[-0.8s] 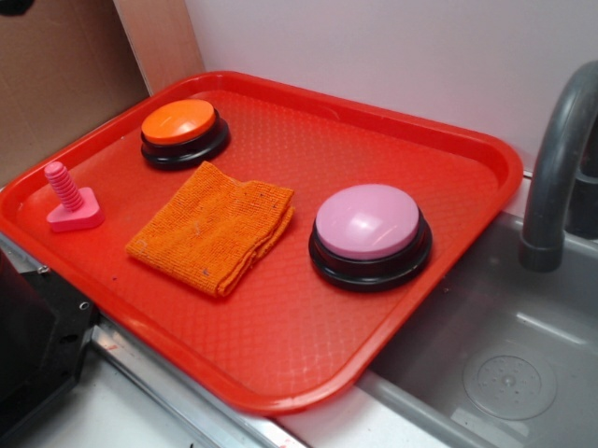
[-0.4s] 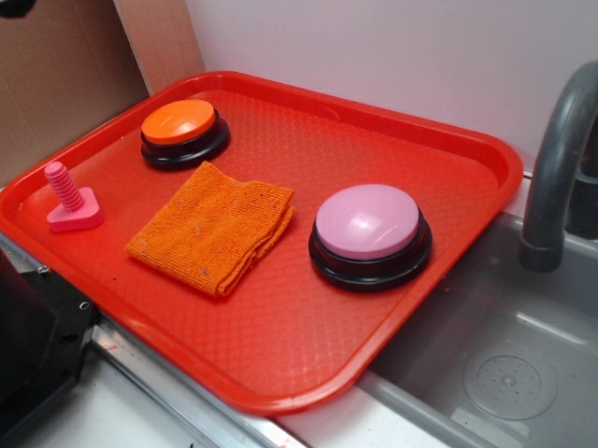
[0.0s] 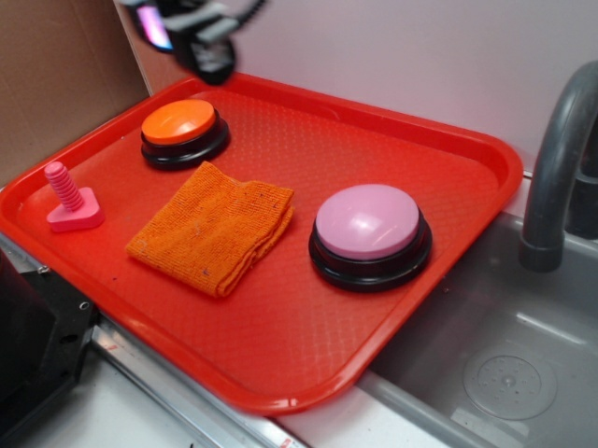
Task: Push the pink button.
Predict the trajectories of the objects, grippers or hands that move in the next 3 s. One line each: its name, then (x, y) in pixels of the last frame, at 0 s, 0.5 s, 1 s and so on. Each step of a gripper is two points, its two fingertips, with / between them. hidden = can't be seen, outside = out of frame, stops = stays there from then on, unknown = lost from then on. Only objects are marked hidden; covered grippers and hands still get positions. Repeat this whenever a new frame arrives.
robot's right gripper: (174, 51)/(214, 71) (224, 68)/(265, 91) (294, 90)/(330, 128) (362, 153)/(393, 197) (374, 183)/(406, 227) (372, 188)/(406, 232) (324, 98)/(360, 140)

